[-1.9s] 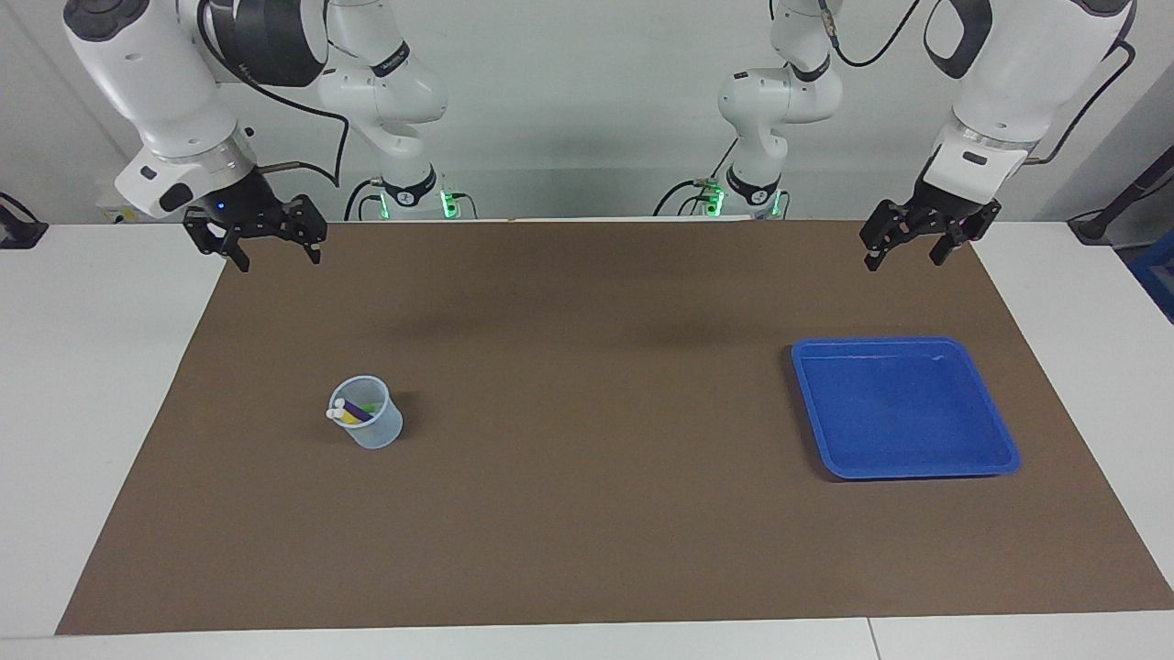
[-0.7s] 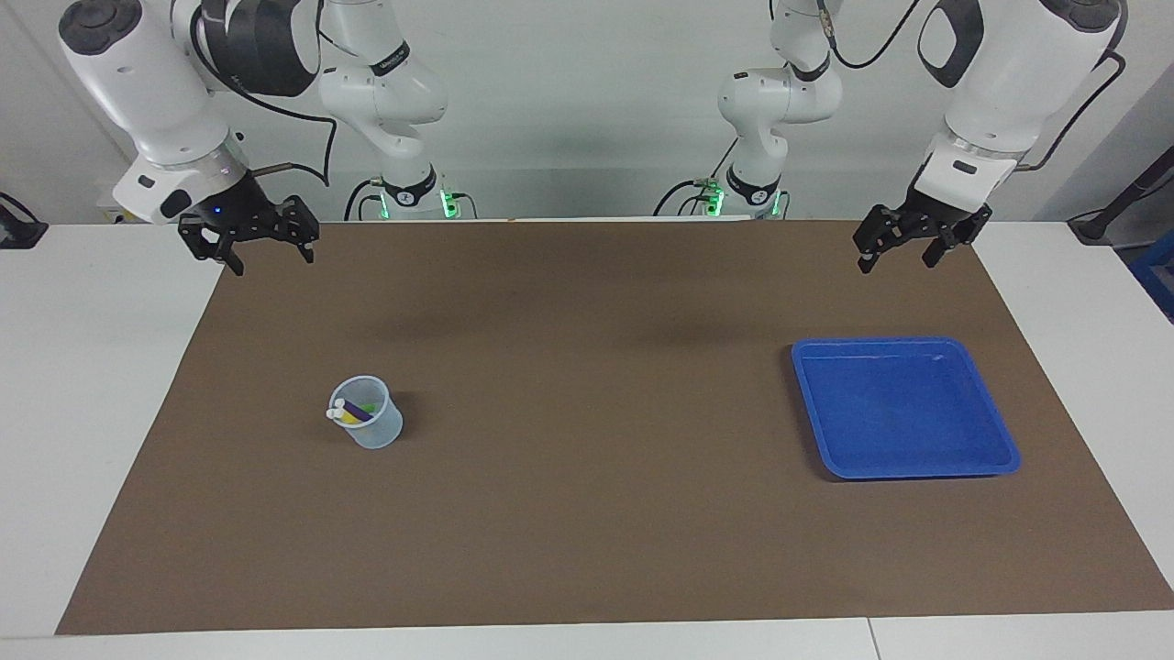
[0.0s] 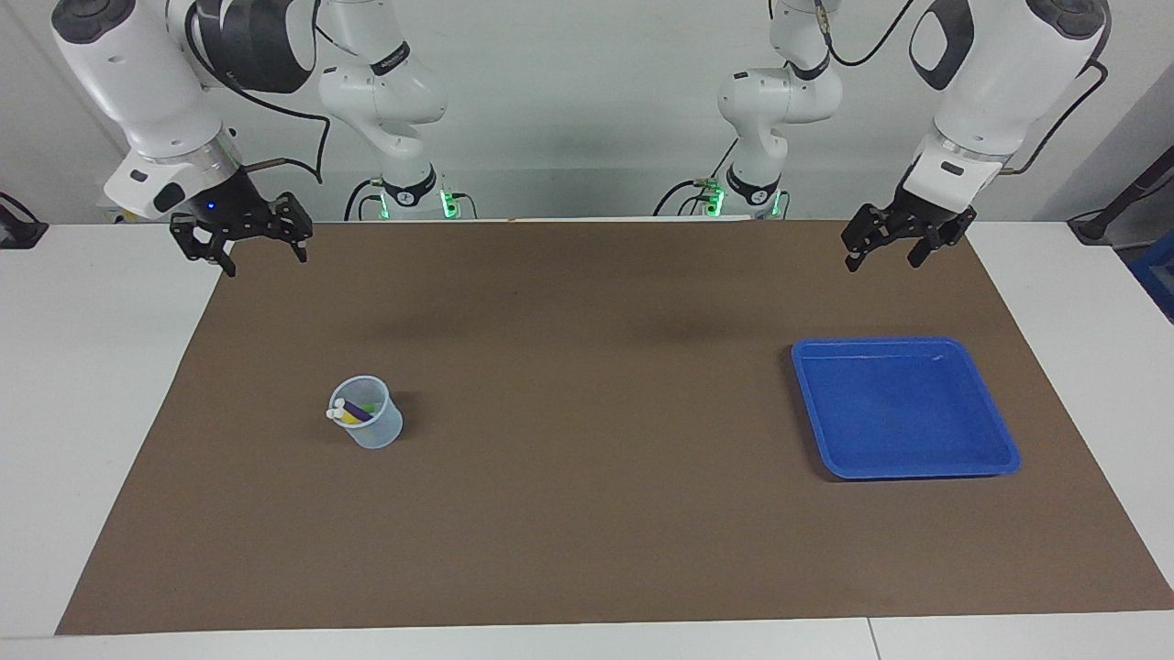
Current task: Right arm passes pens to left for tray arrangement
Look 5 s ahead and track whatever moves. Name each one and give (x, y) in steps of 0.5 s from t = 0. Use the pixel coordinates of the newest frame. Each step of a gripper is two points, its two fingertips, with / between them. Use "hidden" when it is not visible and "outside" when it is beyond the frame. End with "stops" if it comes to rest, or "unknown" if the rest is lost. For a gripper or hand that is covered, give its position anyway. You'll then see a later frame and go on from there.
yellow pen: (356, 422) (356, 422) (356, 422) (356, 422) (356, 422) (356, 422) (353, 416) (347, 397) (376, 355) (477, 339) (549, 337)
robot's left gripper: (856, 267)/(913, 263) (847, 266)/(906, 263) (849, 267)/(904, 259) (845, 267)/(899, 257) (844, 268)/(895, 256) (840, 272)/(888, 257) (829, 275)/(873, 257) (806, 281)/(840, 255) (762, 285)/(776, 250) (717, 294)/(705, 255) (649, 303)/(621, 266)
robot's right gripper: (235, 271)/(301, 258) (252, 347)/(317, 334) (299, 413)/(360, 401) (325, 422)/(365, 413) (333, 421)/(361, 415) (342, 419)/(353, 417) (339, 415)/(350, 413) (317, 373)/(329, 371) (353, 340)/(364, 338) (449, 327)/(458, 327) (541, 330)/(548, 332)

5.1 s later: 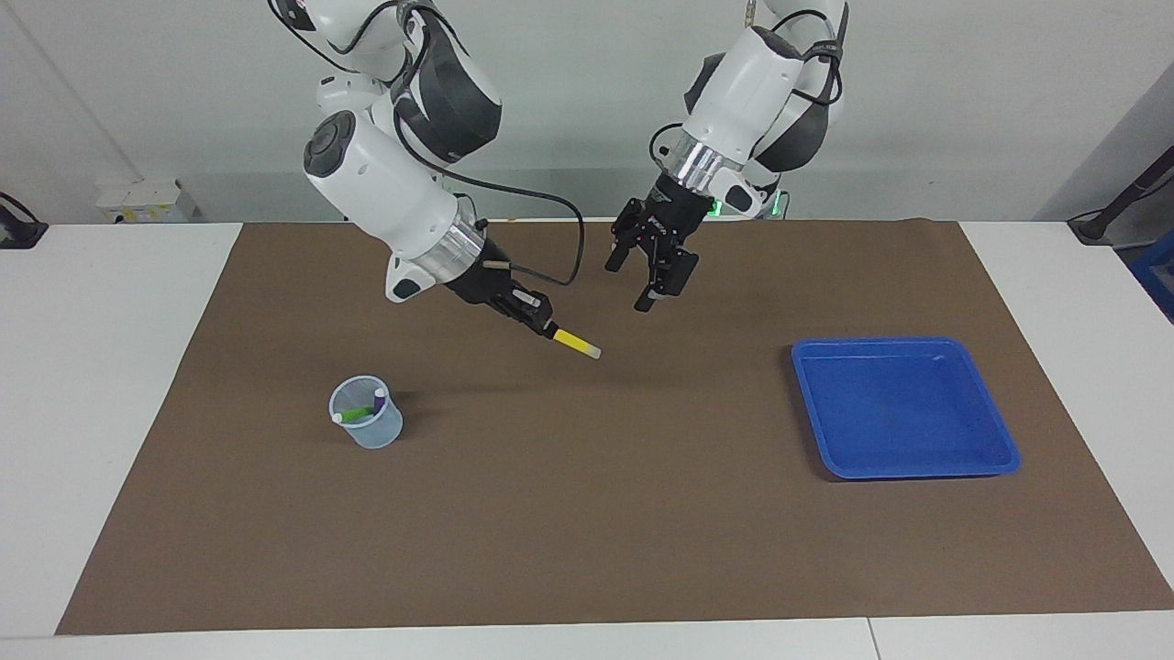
yellow pen: (563, 337) (568, 335) (567, 335) (567, 335) (567, 335) (568, 336) (581, 341) (640, 356) (707, 362) (810, 369) (906, 372)
robot's left gripper: (642, 309)/(612, 273) (620, 357)/(588, 320) (590, 347)/(563, 313) (580, 351)/(560, 324) (576, 350)/(567, 338) (575, 349)/(569, 342) (579, 350)/(575, 343) (638, 367)/(637, 360) (709, 372)/(713, 366) (797, 378)/(805, 375) (905, 372)/(915, 372)
robot's right gripper: (545, 330)/(552, 332) (548, 328)/(555, 331) (548, 328)/(555, 332) (547, 328)/(555, 331) (547, 328)/(554, 331) (547, 328)/(554, 331) (531, 323)/(557, 335) (433, 330)/(476, 339) (344, 356)/(400, 353) (346, 386)/(399, 380) (360, 399)/(406, 392)

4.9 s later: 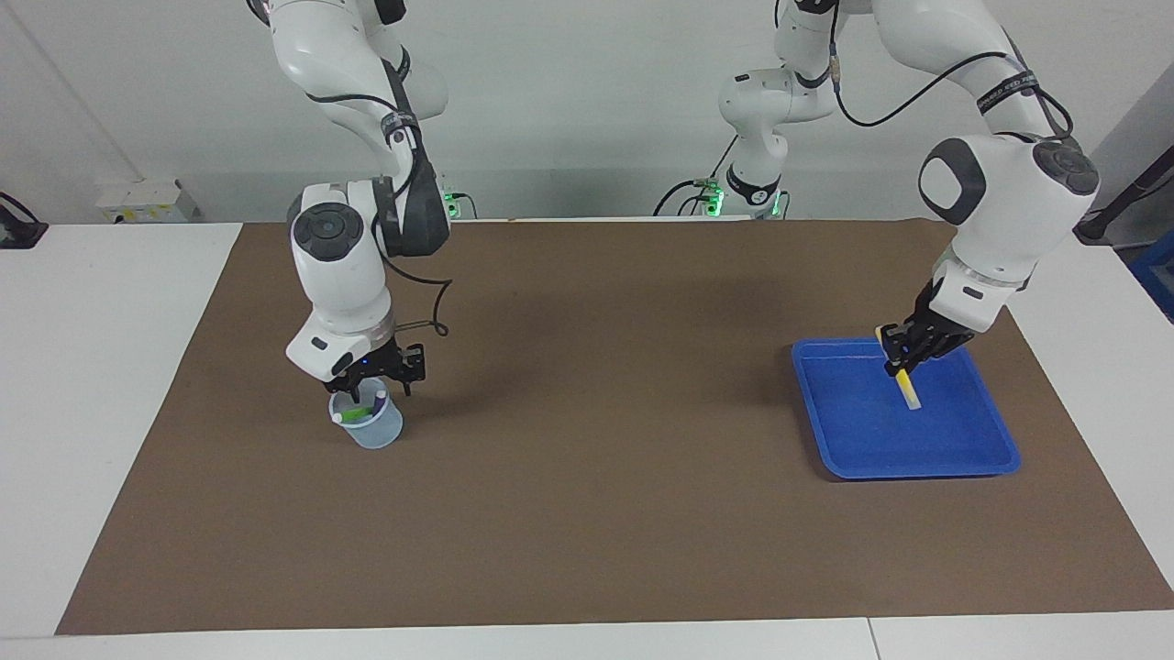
yellow pen: (899, 370) (945, 383) (948, 406) (935, 405) stops
purple pen: (378, 411) (378, 411) (376, 409) (372, 403) (351, 380) (315, 332) (317, 301) (409, 290) (507, 310) (584, 323) (593, 324)
robot's left gripper: (895, 373)/(905, 372) (941, 384)/(952, 384) (945, 408)/(954, 408) (931, 405)/(940, 405) (928, 409)/(945, 408) (936, 404)/(970, 401) (875, 396)/(912, 382) (828, 355)/(860, 333) (734, 340)/(754, 304) (682, 331)/(670, 285) (620, 331)/(597, 289)
robot's right gripper: (358, 398)/(406, 391) (369, 399)/(398, 395) (371, 401)/(390, 398) (371, 401)/(383, 399) (342, 380)/(354, 378) (303, 326)/(316, 325) (300, 292)/(313, 291) (384, 285)/(394, 284) (493, 305)/(501, 307) (561, 314)/(567, 317) (568, 314)/(574, 317)

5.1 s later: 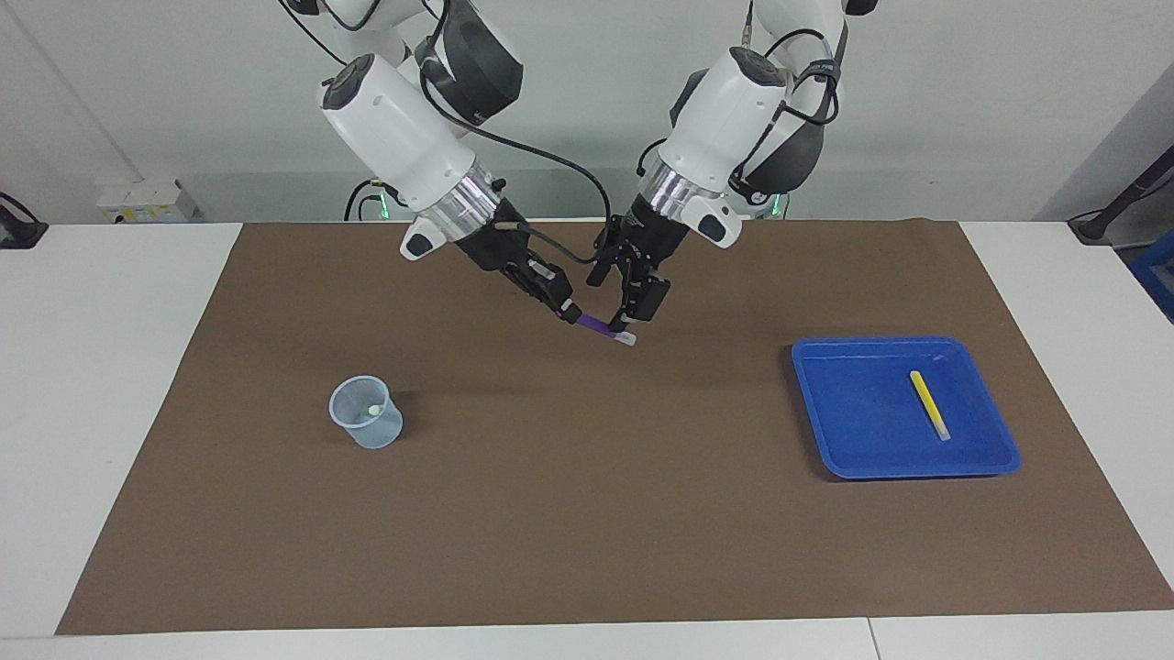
purple pen: (594, 325) (594, 326) (593, 328) (593, 328) (593, 328) (594, 329) (594, 330) (608, 336) (652, 348) (722, 350) (780, 352)
robot's left gripper: (616, 331)/(594, 288) (608, 336)/(587, 302) (605, 335)/(591, 315) (602, 340)/(588, 320) (601, 338)/(596, 330) (601, 339)/(596, 331) (600, 340)/(596, 332) (602, 342)/(600, 335) (657, 362)/(658, 356) (720, 360)/(726, 355) (776, 359)/(784, 357)
robot's right gripper: (568, 315)/(575, 317) (568, 317)/(575, 320) (568, 318)/(574, 321) (567, 319)/(574, 322) (567, 319)/(573, 323) (567, 319)/(574, 322) (563, 318)/(577, 325) (520, 316)/(559, 329) (385, 344)/(439, 347) (324, 329)/(386, 331) (262, 279)/(327, 278)

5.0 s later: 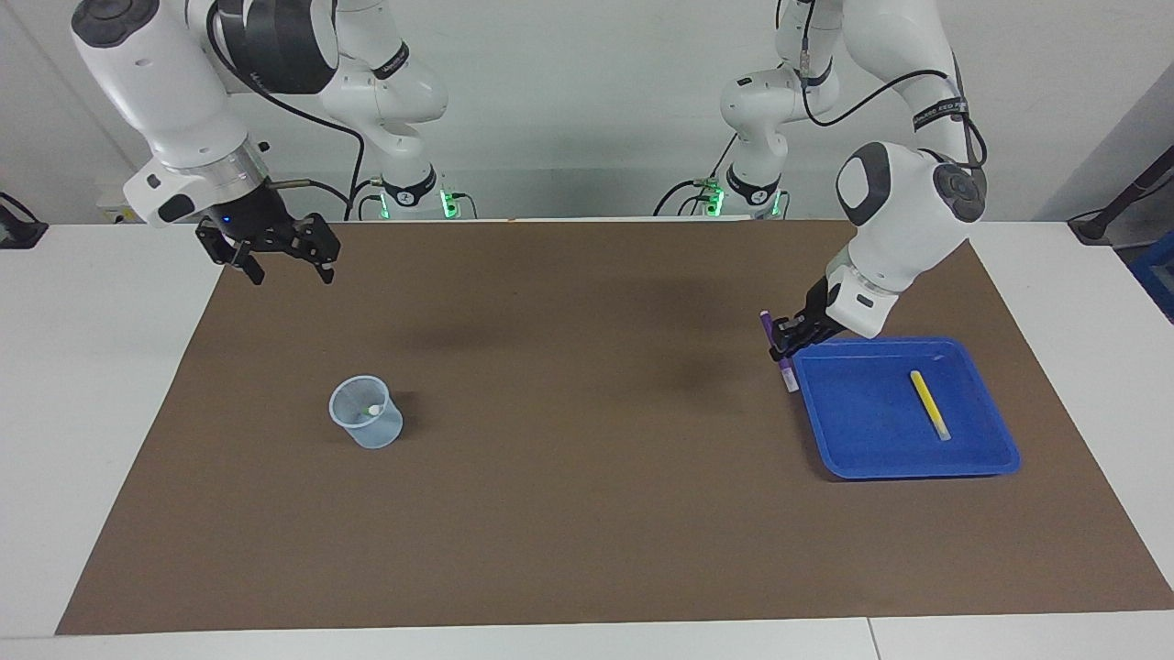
purple pen: (780, 352) (839, 366) (885, 389) (897, 405) stops
robot's left gripper: (776, 359)/(784, 357) (835, 367)/(844, 367) (882, 390)/(892, 389) (894, 405)/(904, 405) (893, 413)/(902, 413) (886, 414)/(897, 414) (879, 411)/(913, 410) (876, 399)/(910, 395) (817, 363)/(841, 348) (757, 334)/(773, 308) (738, 349)/(744, 313)
robot's right gripper: (262, 279)/(327, 278) (274, 283)/(337, 281) (274, 283)/(337, 281) (274, 283)/(338, 281) (274, 283)/(338, 281) (275, 283)/(339, 281) (276, 284)/(340, 282) (277, 287)/(340, 285) (278, 286)/(341, 284) (279, 292)/(344, 290) (295, 346)/(360, 343)

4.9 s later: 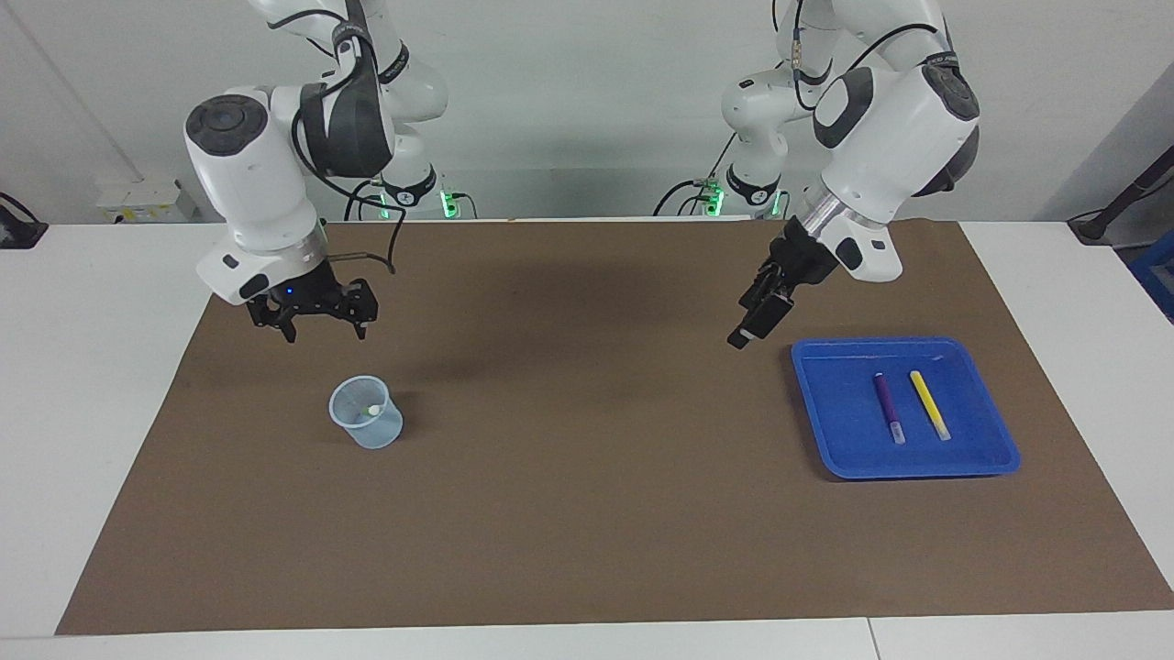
green pen: (372, 416) (372, 416) (372, 416) (372, 416) (372, 416) (372, 416) (371, 418) (367, 416) (352, 403) (344, 363) (365, 326)
robot's left gripper: (739, 344)/(747, 309) (736, 359)/(735, 322) (749, 368)/(734, 327) (741, 367)/(725, 326) (733, 365)/(718, 324) (725, 363)/(711, 322) (726, 363)/(712, 322) (725, 362)/(712, 321) (711, 356)/(701, 315) (665, 338)/(658, 297) (662, 343)/(639, 301)
robot's right gripper: (295, 337)/(360, 334) (323, 386)/(386, 379) (343, 408)/(400, 400) (349, 415)/(385, 410) (354, 417)/(387, 412) (361, 418)/(384, 415) (363, 416)/(380, 414) (361, 416)/(373, 415) (349, 406)/(361, 404) (314, 356)/(328, 355) (369, 315)/(380, 314)

